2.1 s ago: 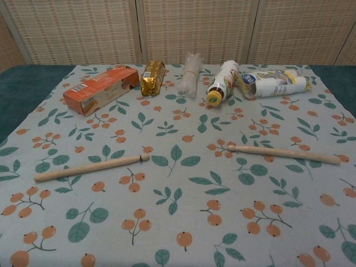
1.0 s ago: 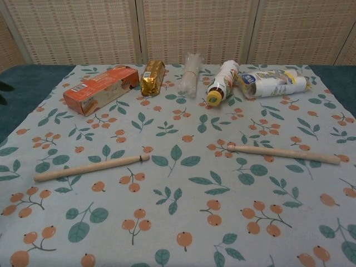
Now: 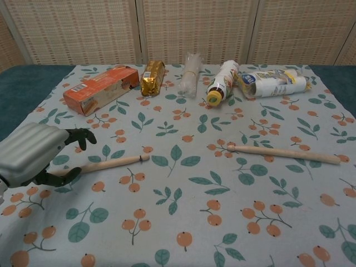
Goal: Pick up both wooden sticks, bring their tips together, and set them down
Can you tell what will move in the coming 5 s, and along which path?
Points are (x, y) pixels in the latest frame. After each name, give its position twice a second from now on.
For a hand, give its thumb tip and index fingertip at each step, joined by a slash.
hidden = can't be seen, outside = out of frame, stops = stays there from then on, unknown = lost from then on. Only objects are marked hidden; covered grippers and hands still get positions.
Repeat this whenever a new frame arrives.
wooden drumstick with black band: (92, 167) (92, 167) (92, 166) (93, 165) (93, 165) (92, 150) (58, 95) (21, 62) (10, 56) (6, 59) (4, 63)
left robot hand: (81, 169)/(95, 142) (77, 174)/(92, 143) (74, 173)/(86, 154) (73, 172)/(80, 161) (74, 174)/(77, 163) (72, 161)/(75, 150) (42, 108)/(43, 96) outside outside outside outside
right robot hand: outside outside outside outside outside outside outside (340, 150)/(321, 116) (320, 157)/(303, 129) (308, 160)/(296, 140) (304, 158)/(297, 146)

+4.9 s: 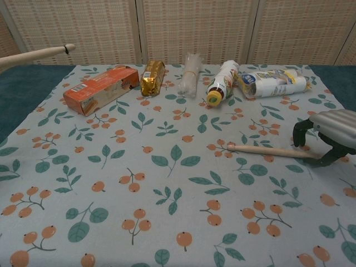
wooden drumstick with black band: (4, 63) (3, 66) (4, 70) (3, 79) (1, 80) (3, 71) (26, 75) (70, 76) (103, 58) (113, 57) (134, 68)
plain wooden drumstick: (284, 152) (286, 157) (286, 157) (288, 157) (289, 157) (291, 142) (292, 100) (256, 45) (248, 34) (229, 65) (215, 82)
left robot hand: outside outside outside outside outside outside outside (51, 83)/(53, 75) (83, 71)/(83, 62) (90, 72)/(91, 62) (107, 84)/(110, 73)
right robot hand: (304, 160)/(296, 146) (305, 150)/(299, 149) (306, 144)/(297, 140) (308, 162)/(296, 149) (305, 159)/(299, 152) (311, 147)/(306, 139) (310, 110)/(308, 101) (278, 65)/(276, 54) (266, 56)/(266, 46) (248, 84)/(245, 75) (237, 103)/(232, 91)

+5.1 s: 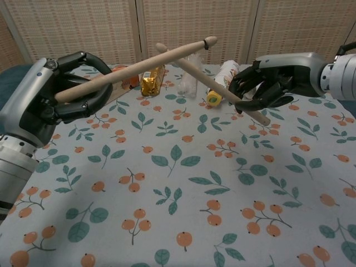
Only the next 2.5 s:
wooden drumstick with black band: (136, 69) (140, 78) (123, 94) (94, 123) (101, 165) (103, 173)
plain wooden drumstick: (213, 85) (207, 92) (228, 102) (263, 115) (264, 143) (265, 146)
left robot hand: (110, 86)/(112, 75) (115, 93)/(117, 82) (101, 105)/(103, 94) (78, 128)/(81, 116) (78, 148)/(94, 115) (26, 140)/(49, 87)
right robot hand: (236, 105)/(230, 93) (233, 110)/(226, 97) (253, 114)/(246, 103) (282, 122)/(278, 112) (293, 143)/(275, 112) (338, 135)/(316, 85)

